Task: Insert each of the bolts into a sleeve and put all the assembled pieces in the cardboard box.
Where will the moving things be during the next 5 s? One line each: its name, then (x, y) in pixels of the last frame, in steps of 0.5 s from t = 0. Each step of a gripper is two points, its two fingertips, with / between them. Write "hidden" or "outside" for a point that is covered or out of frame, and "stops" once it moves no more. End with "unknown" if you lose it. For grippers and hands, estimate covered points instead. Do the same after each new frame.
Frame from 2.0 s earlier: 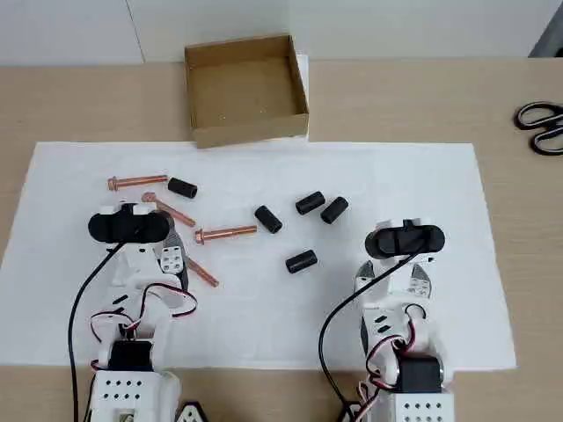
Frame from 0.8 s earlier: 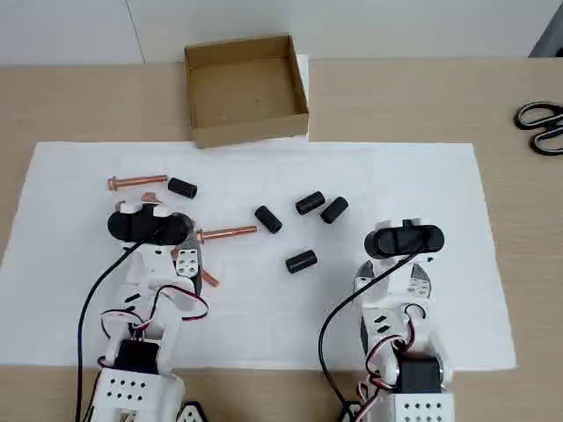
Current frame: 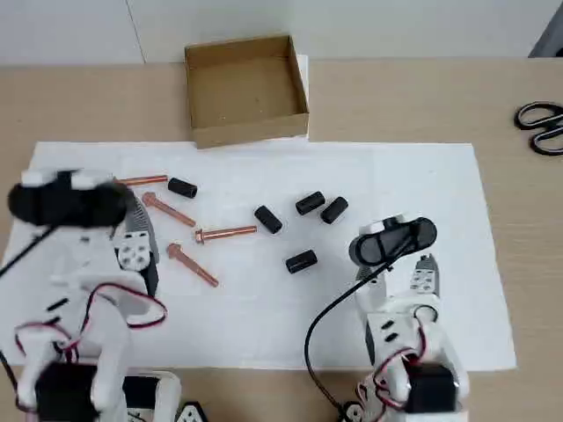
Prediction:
left gripper: (103, 181)/(114, 180) (104, 177)/(116, 175) (106, 173)/(118, 170) (107, 169)/(120, 165) (116, 165)/(127, 160) (125, 162)/(135, 155) (130, 160)/(140, 151) stops
right gripper: (371, 239)/(430, 254) (364, 237)/(416, 243) (357, 235)/(401, 232) (350, 233)/(387, 222) (337, 218)/(375, 214) (324, 204)/(363, 207) (317, 195)/(354, 205) (318, 193)/(352, 211) (320, 192)/(350, 216) (321, 196)/(347, 217) (326, 198)/(347, 216)

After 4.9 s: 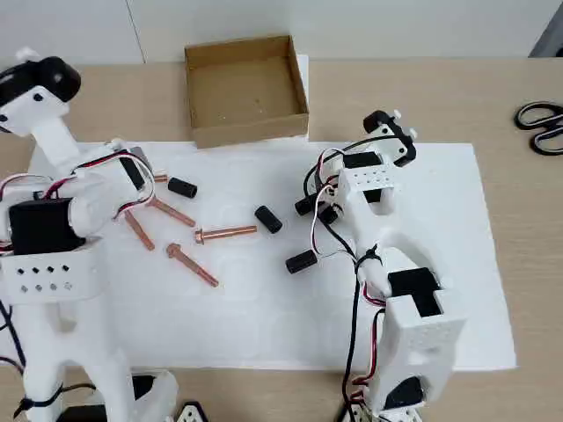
black sleeve: (333, 212) (335, 204) (333, 180) (333, 172) (336, 174) (339, 177) (339, 177) (339, 177) hidden hidden hidden
copper bolt: (168, 209) (165, 211) (159, 212) (157, 213) stops
black sleeve: (310, 203) (304, 193) (296, 184) (293, 184) (293, 191) (293, 197) stops
thin white sheet: (245, 255) (245, 250) (243, 245) (241, 245) (237, 249) (233, 253) stops
black sleeve: (268, 219) (264, 211) (259, 205) (256, 205) (255, 210) (253, 215) stops
black sleeve: (301, 261) (301, 248) (298, 240) (296, 241) (292, 247) (289, 254) stops
black sleeve: (182, 187) (176, 187) (170, 188) (167, 189) stops
copper bolt: (225, 233) (223, 229) (219, 225) (217, 226) (214, 229) stops
copper bolt: (135, 226) (133, 229) (128, 233) (125, 233) (123, 232) stops
right gripper: (323, 200)/(345, 217) (340, 193)/(355, 213) (344, 185)/(361, 210) (346, 180)/(366, 202) (346, 178)/(369, 193) (347, 176)/(373, 183) (340, 180)/(361, 173) (335, 184)/(351, 166) (335, 185)/(346, 168) (335, 184)/(345, 169) (334, 167)/(346, 154)

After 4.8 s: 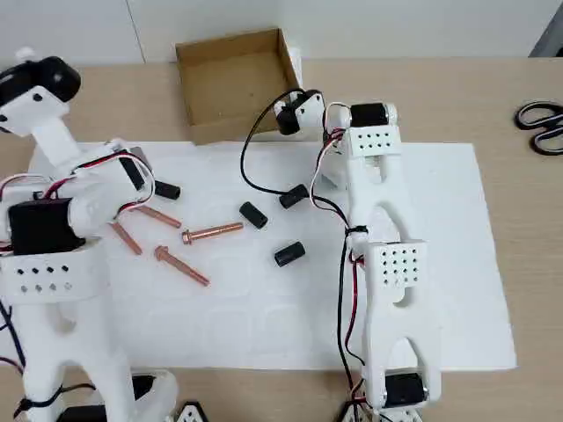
black sleeve: hidden hidden (352, 175) (369, 188) hidden hidden hidden hidden hidden hidden hidden
left gripper: (130, 158)/(139, 149) (136, 166)/(156, 159) (150, 180)/(187, 174) (136, 174)/(174, 157) (122, 179)/(151, 154) (134, 201)/(153, 184) (152, 212)/(169, 195) (145, 225)/(156, 209) (141, 215)/(155, 196) (142, 215)/(153, 199) (142, 217)/(151, 206)
right gripper: (334, 184)/(344, 170) (337, 165)/(351, 154) (345, 182)/(362, 176) (366, 202)/(385, 200) (378, 219)/(396, 219) (380, 229)/(398, 229) stops

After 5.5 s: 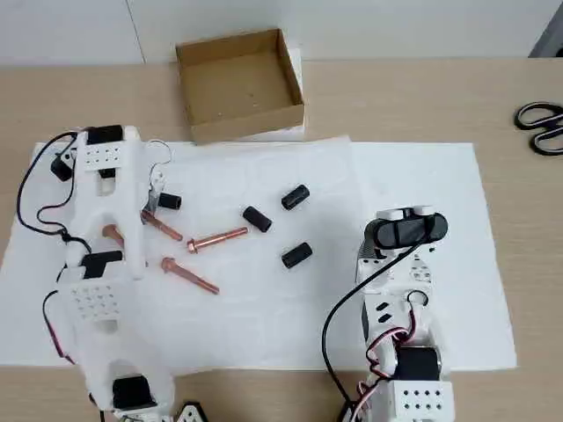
black sleeve: hidden hidden hidden hidden (291, 232) (290, 222) (296, 208) (293, 215) (296, 215) stops
copper bolt: (158, 223) (187, 221) (216, 219) (221, 210) (221, 201) (212, 179) (246, 170) (262, 171) (281, 184) (290, 204) (297, 214)
left gripper: (143, 220)/(150, 213) (174, 212)/(182, 206) (205, 204)/(214, 200) (205, 195)/(218, 191) (197, 186)/(215, 181) (185, 164)/(208, 158) (222, 152)/(248, 145) (240, 150)/(267, 147) (263, 164)/(288, 165) (271, 187)/(304, 197) (241, 185)/(313, 218)
right gripper: (380, 229)/(398, 229) (346, 235)/(363, 231) (311, 241)/(327, 233) (297, 239)/(313, 229) (287, 235)/(304, 224) (278, 221)/(299, 209) (283, 208)/(306, 191) (280, 215)/(301, 201) (283, 213)/(304, 198) stops

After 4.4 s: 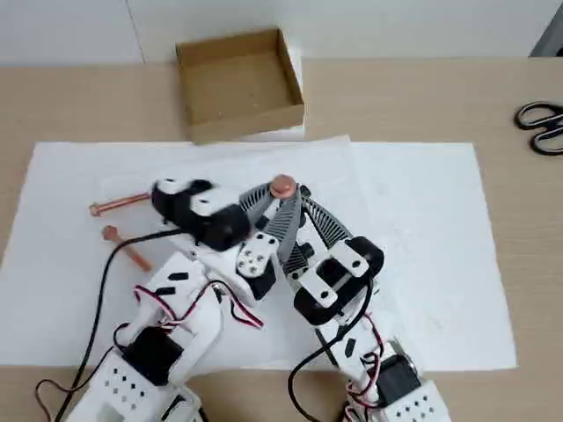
black sleeve: (296, 215) (296, 215) (307, 223) hidden hidden hidden hidden hidden (242, 83) hidden (280, 74)
copper bolt: (289, 201) (295, 213) (306, 220) hidden hidden hidden hidden hidden (240, 82) (254, 76) (278, 67)
left gripper: (273, 185)/(296, 187) (267, 195)/(338, 236) (141, 143)/(214, 149) (148, 152)/(200, 154) (155, 160)/(186, 160) (162, 168)/(172, 166) (162, 168)/(172, 166) (162, 168)/(172, 166) (162, 168)/(172, 166) (162, 168)/(172, 166) (160, 162)/(169, 160)
right gripper: (283, 212)/(305, 198) (281, 212)/(305, 197) (294, 217)/(314, 206) (284, 182)/(303, 172) (275, 147)/(292, 138) (266, 113)/(281, 104) (248, 72)/(263, 62) (241, 72)/(256, 62) (234, 77)/(248, 65) (232, 78)/(253, 51) (259, 80)/(285, 64)

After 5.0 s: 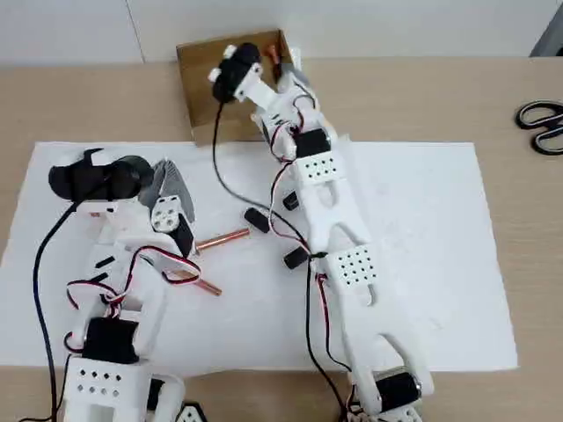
right gripper: (259, 80)/(285, 64) (308, 40)/(345, 24) (280, 101)/(315, 88) (288, 126)/(325, 121) (296, 151)/(335, 154) (291, 171)/(354, 188) (277, 178)/(324, 195) (278, 178)/(318, 201) (285, 183)/(313, 206) (288, 186)/(306, 207) (289, 186)/(302, 204)

